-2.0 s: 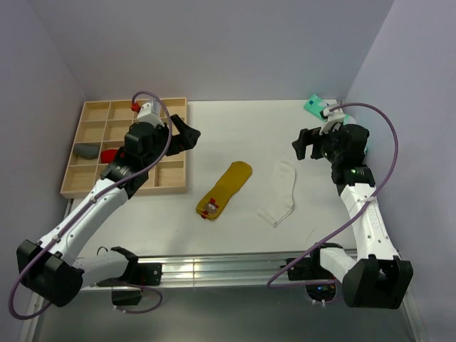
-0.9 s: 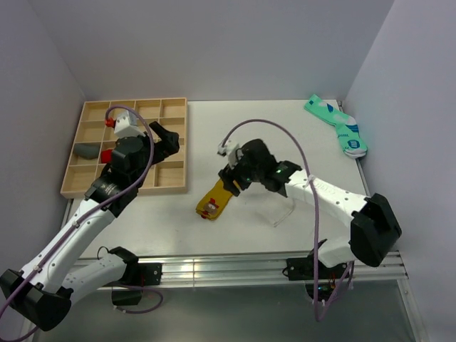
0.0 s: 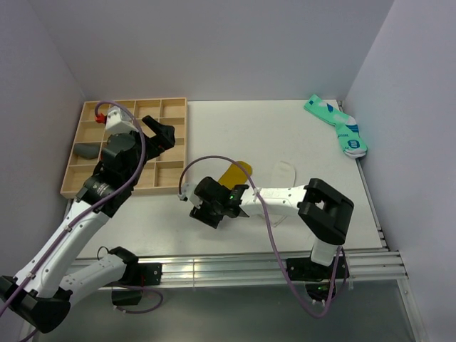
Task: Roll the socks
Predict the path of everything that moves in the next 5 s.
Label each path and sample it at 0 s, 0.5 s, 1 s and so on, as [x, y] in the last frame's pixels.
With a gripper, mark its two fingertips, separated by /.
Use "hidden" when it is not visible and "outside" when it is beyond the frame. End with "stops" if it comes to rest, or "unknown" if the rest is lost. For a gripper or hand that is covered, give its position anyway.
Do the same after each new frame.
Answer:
yellow sock with cartoon cuff: [224, 190] [224, 190] [227, 187] [231, 189] [233, 187] [235, 188] [237, 186] stops
robot's left gripper: [149, 137]/[171, 127] [155, 139]/[177, 129] [165, 147]/[185, 140] [177, 168]/[188, 165] [204, 188]/[212, 192] [218, 195]/[224, 200] [226, 201]/[232, 206] [227, 204]/[232, 209] [228, 206]/[232, 209] [233, 207]/[233, 207] [234, 211]/[234, 211]
robot's right gripper: [206, 222]/[212, 209] [206, 223]/[209, 215] [209, 221]/[209, 220] [231, 217]/[231, 217] [232, 212]/[232, 212] [234, 212]/[234, 212] [235, 210]/[235, 210] [237, 208]/[237, 208] [239, 206]/[239, 206] [241, 207]/[241, 207] [244, 198]/[247, 194]

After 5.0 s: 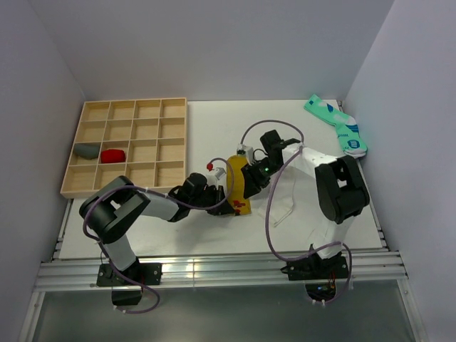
yellow sock with cartoon cuff: [239, 185] [239, 190] [239, 193] [239, 193] [239, 193] [239, 194] [243, 196] [245, 193] [247, 193] stops
robot's left gripper: [234, 211]/[234, 211] [235, 217]/[235, 217] [235, 222]/[235, 222] [235, 222]/[235, 222] [235, 222]/[235, 222] [236, 222]/[236, 222] [231, 219]/[234, 216] [223, 206]/[227, 206] [233, 204]/[239, 208] [242, 209]/[248, 216] [244, 209]/[250, 216]
robot's right gripper: [244, 197]/[248, 193] [255, 196]/[258, 192] [248, 219]/[249, 213] [245, 230]/[244, 223] [243, 227]/[243, 220] [243, 224]/[243, 224] [244, 224]/[244, 224] [247, 217]/[247, 217] [251, 216]/[251, 216] stops

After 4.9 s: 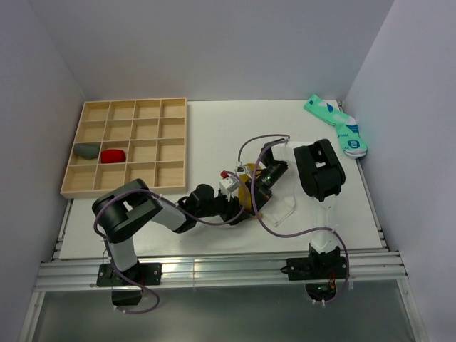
yellow sock with cartoon cuff: [249, 191] [249, 191] [248, 192] [245, 192] [244, 197] [244, 201] [244, 202] [244, 202] [241, 203] [243, 204] [244, 203]
robot's left gripper: [244, 209]/[250, 216] [245, 211]/[249, 215] [248, 214]/[248, 214] [244, 215]/[244, 215] [243, 219]/[243, 219] [241, 226]/[241, 226] [241, 226]/[241, 226] [241, 226]/[241, 226] [237, 226]/[240, 225] [228, 218]/[230, 217] [228, 214]/[233, 215]
robot's right gripper: [253, 214]/[253, 214] [253, 212]/[253, 212] [253, 212]/[254, 211] [256, 206]/[259, 202] [267, 202]/[270, 198] [257, 220]/[257, 212] [251, 233]/[249, 224] [248, 232]/[247, 225] [245, 228]/[245, 226] [250, 225]/[249, 224] [249, 223]/[249, 222]

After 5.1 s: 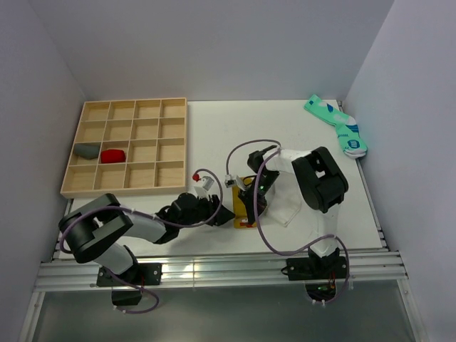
robot's left gripper: [228, 213]/[234, 214] [238, 212]/[244, 217] [242, 218]/[247, 223] [245, 222]/[245, 222] [242, 225]/[242, 225] [243, 227]/[243, 227] [244, 229]/[244, 229] [243, 229]/[243, 229] [239, 225]/[239, 224] [237, 222]/[241, 220] [236, 216]/[243, 218]
robot's right gripper: [249, 223]/[249, 222] [250, 223]/[250, 223] [252, 222]/[252, 222] [253, 222]/[254, 221] [257, 213]/[258, 206] [260, 221]/[260, 213] [255, 234]/[254, 224] [252, 230]/[252, 228] [250, 225]/[250, 225] [255, 220]/[255, 220] [256, 220]/[256, 220]

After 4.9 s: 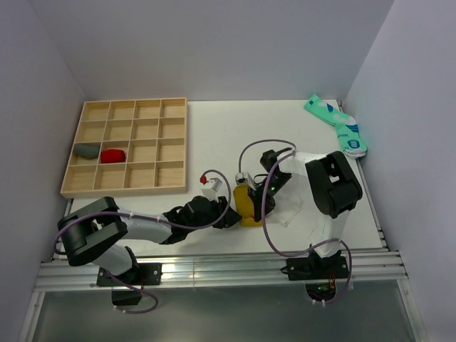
yellow sock with cartoon cuff: [247, 205] [250, 208] [252, 209] [252, 209] [250, 209] [249, 210] [247, 213] stops
robot's left gripper: [236, 216]/[241, 217] [241, 213]/[250, 220] [247, 217]/[254, 224] [251, 221]/[252, 222] [250, 221]/[251, 221] [246, 222]/[247, 222] [245, 226]/[246, 226] [245, 227]/[246, 227] [245, 228]/[246, 227] [242, 225]/[244, 223] [231, 217]/[238, 216]
robot's right gripper: [256, 220]/[256, 220] [257, 224]/[257, 224] [257, 223]/[257, 223] [258, 223]/[258, 222] [258, 211]/[259, 206] [265, 212]/[267, 205] [259, 233]/[257, 222] [255, 236]/[253, 226] [252, 234]/[252, 230] [252, 228]/[252, 226] [253, 225]/[253, 224]

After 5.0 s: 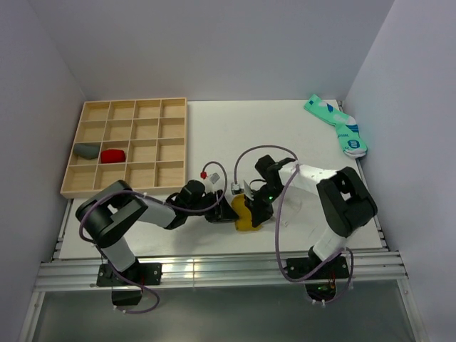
yellow sock with cartoon cuff: [245, 212] [245, 212] [245, 212] [245, 211] [246, 211] [248, 211] [253, 210] [256, 211] [255, 212] [254, 213] [252, 214]
robot's left gripper: [232, 218]/[238, 217] [231, 214]/[239, 217] [234, 212]/[243, 218] [241, 213]/[248, 220] [244, 217]/[247, 219] [248, 218]/[248, 218] [252, 216]/[252, 216] [252, 218]/[252, 218] [253, 220]/[253, 220] [253, 220]/[253, 220] [248, 220]/[250, 219]
robot's right gripper: [253, 225]/[253, 224] [251, 221]/[251, 221] [250, 221]/[251, 221] [250, 221]/[251, 220] [251, 220]/[251, 219] [252, 216]/[254, 211] [260, 212]/[261, 205] [264, 220]/[264, 213] [263, 226]/[262, 215] [257, 228]/[256, 219] [256, 225]/[256, 220]

